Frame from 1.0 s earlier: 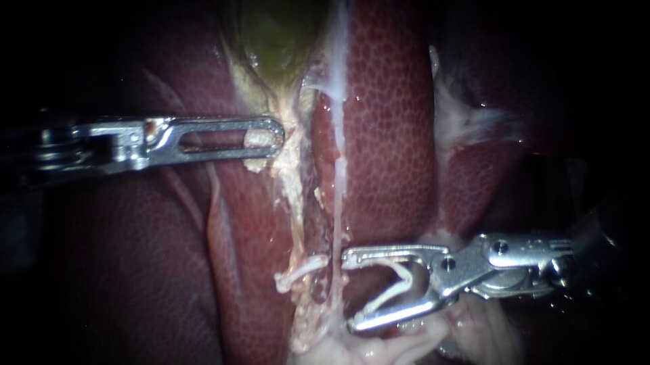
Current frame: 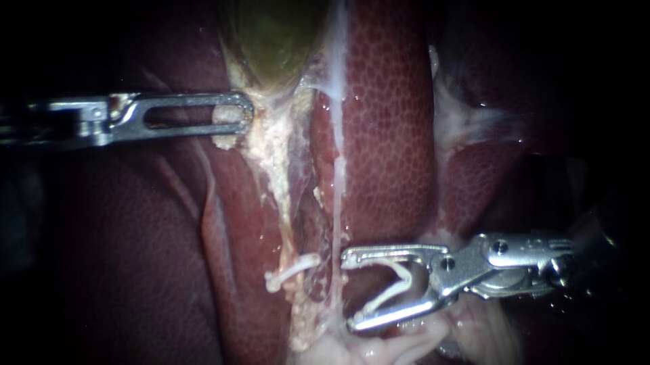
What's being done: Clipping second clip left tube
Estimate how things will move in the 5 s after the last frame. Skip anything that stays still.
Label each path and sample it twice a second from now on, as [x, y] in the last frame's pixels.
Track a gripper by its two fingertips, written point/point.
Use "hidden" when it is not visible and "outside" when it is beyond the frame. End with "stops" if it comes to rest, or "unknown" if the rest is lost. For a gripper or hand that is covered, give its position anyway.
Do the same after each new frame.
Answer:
white surgical clip: [384, 285] [382, 284] [380, 283] [352, 276] [300, 261] [293, 249] [286, 242] [273, 251] [259, 264] stops
white surgical clip: [291, 271] [280, 266] [268, 262] [263, 261] [263, 261] [262, 260] [260, 260] [255, 263] [250, 268] stops
pale gallbladder neck and duct: [276, 180] [262, 174] [248, 167] [243, 164] stops
left gripper: [253, 111]/[251, 118] [233, 99]/[231, 106] [214, 87]/[212, 95] [206, 82]/[204, 90] [207, 83]/[205, 91] [207, 84]/[205, 92] [207, 85]/[205, 93] stops
right gripper: [342, 253]/[348, 325] [340, 253]/[346, 324] [337, 252]/[343, 323] [311, 246]/[315, 316] [263, 235]/[263, 300] [258, 222]/[257, 287] [254, 214]/[249, 280] [242, 223]/[237, 289] [222, 238]/[224, 302] [218, 243]/[222, 303] [220, 247]/[224, 298]

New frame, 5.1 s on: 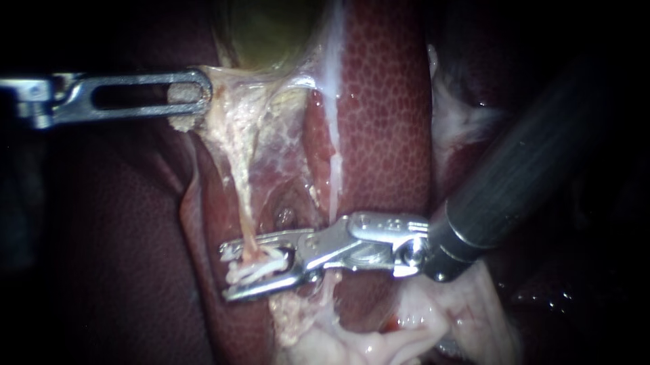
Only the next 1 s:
right gripper: [220, 247]/[224, 297] [218, 257]/[220, 286] [217, 263]/[219, 274]

